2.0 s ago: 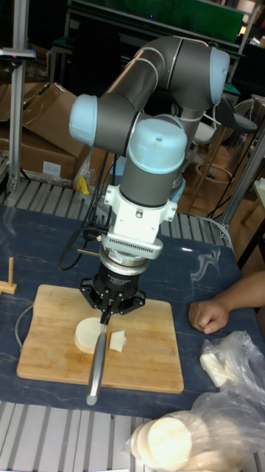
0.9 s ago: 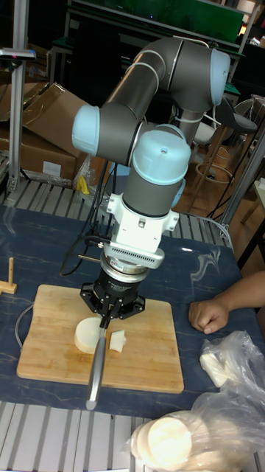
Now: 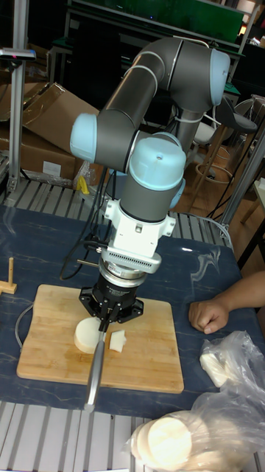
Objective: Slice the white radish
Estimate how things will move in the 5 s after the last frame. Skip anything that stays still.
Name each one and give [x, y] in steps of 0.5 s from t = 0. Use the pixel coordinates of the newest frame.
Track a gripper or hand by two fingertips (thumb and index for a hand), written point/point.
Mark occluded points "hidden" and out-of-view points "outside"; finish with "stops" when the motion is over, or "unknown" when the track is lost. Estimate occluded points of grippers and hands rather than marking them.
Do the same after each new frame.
steel cleaver: [98, 361] [100, 359] [103, 357] [106, 354] [108, 350] [99, 348] [90, 346] [87, 346] [86, 347] [85, 348] [85, 349]
large white radish piece: [89, 336] [88, 337] [87, 339] stops
black two-finger gripper: [101, 331]/[105, 332] [103, 330]/[107, 330] [105, 328]/[109, 329] [108, 325]/[112, 326] [111, 321]/[115, 321] [104, 319]/[108, 320] [97, 318]/[102, 319] [97, 319]/[101, 320] [97, 320]/[101, 321] [97, 321]/[101, 322] [97, 322]/[101, 323]

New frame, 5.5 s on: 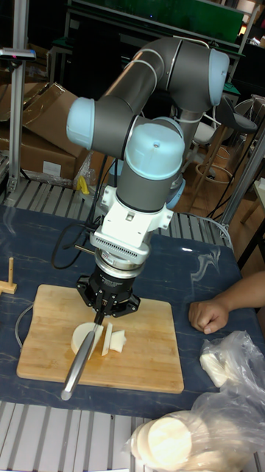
steel cleaver: [84, 350] [84, 352] [85, 354] [88, 354] [91, 355] [92, 350] [90, 342] [87, 340] [82, 342] [80, 345] [79, 347]
long white radish slice: [95, 342] [95, 342] [96, 343] [97, 347] [98, 350] stops
black two-finger gripper: [96, 323]/[100, 324] [95, 325]/[99, 326] [96, 327]/[100, 328] [98, 328]/[102, 329] [101, 329]/[105, 330] [101, 324]/[105, 325] [99, 315]/[103, 316] [95, 313]/[100, 314] [92, 315]/[96, 317] [90, 318]/[94, 319] [90, 320]/[94, 321]

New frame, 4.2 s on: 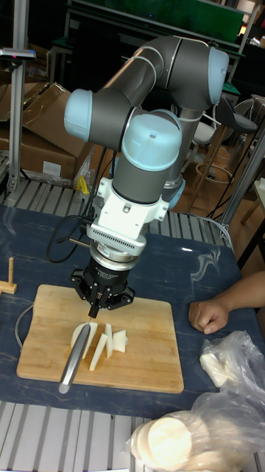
steel cleaver: [80, 343] [80, 346] [80, 347] [81, 347] [82, 346] [82, 346] [82, 347] [82, 349] [81, 350] [80, 354] [84, 354]
black two-finger gripper: [90, 316]/[94, 318] [90, 319]/[94, 320] [90, 320]/[94, 321] [91, 320]/[95, 321] [92, 320]/[96, 321] [92, 319]/[96, 321] [92, 321]/[96, 322] [92, 322]/[96, 323] [92, 324]/[96, 325] [91, 327]/[95, 328] [94, 327]/[98, 329]

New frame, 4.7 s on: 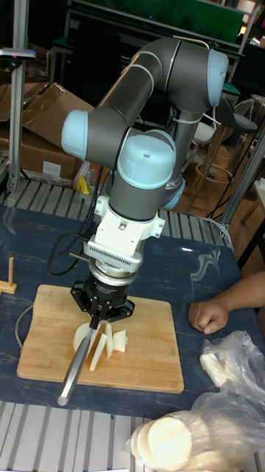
steel cleaver: [80, 355] [86, 354] [91, 354] [92, 350] [85, 341] [80, 339] [76, 341] [75, 342] [75, 343] [75, 345] [74, 348]
long white radish slice: [98, 352] [100, 353] stops
long white radish slice: [92, 341] [93, 348] [95, 354] [95, 358] stops
black two-finger gripper: [91, 328]/[95, 329] [96, 327]/[100, 329] [101, 327]/[105, 328] [101, 323]/[105, 325] [96, 315]/[100, 316] [92, 314]/[96, 315] [90, 316]/[94, 317] [89, 317]/[93, 319] [89, 318]/[93, 320] [88, 320]/[92, 321] [87, 322]/[91, 324]

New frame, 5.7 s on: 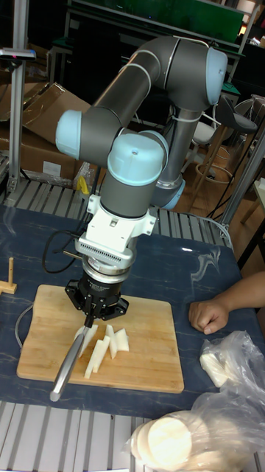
steel cleaver: [73, 352] [80, 351] [87, 350] [92, 348] [91, 345] [88, 340] [85, 335] [82, 330] [86, 331] [94, 325] [104, 318]
large white radish piece: [82, 339] [87, 338] [92, 337] [94, 335] [83, 331] [81, 330] stops
long white radish slice: [88, 341] [92, 343] [95, 346] [98, 348] [94, 348] stops
black two-finger gripper: [86, 326]/[90, 327] [92, 325]/[96, 326] [98, 324]/[102, 325] [102, 322]/[106, 323] [98, 318]/[102, 319] [94, 314]/[98, 315] [90, 309]/[94, 310] [86, 304]/[90, 306] [85, 306]/[90, 307] [89, 309]/[92, 309] [94, 313]/[95, 311]
human hand: [206, 332]/[202, 328] [206, 332]/[202, 328] [206, 332]/[202, 328] [206, 332]/[202, 328] [206, 332]/[202, 328] [206, 332]/[202, 328] [206, 332]/[202, 328] [206, 332]/[202, 328] [206, 332]/[202, 328] [190, 326]/[187, 322] [171, 318]/[168, 314]

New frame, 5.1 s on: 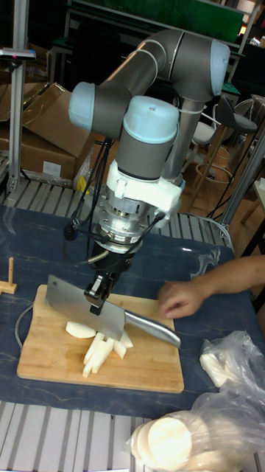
steel cleaver: [106, 316] [102, 313] [98, 311] [94, 308] [91, 306] [87, 305] [85, 307] [84, 308] [82, 309] [83, 311] [83, 312]
black two-finger gripper: [94, 314]/[96, 311] [91, 313]/[93, 310] [88, 311]/[89, 308] [85, 310]/[86, 307] [82, 308]/[82, 306] [78, 308]/[79, 305] [76, 309]/[77, 306] [74, 310]/[75, 307] [73, 311]/[74, 308] [74, 312]/[75, 309] [74, 313]/[75, 310]
human hand: [167, 316]/[164, 313] [191, 324]/[187, 321] [214, 332]/[210, 329] [238, 339]/[233, 337] stops

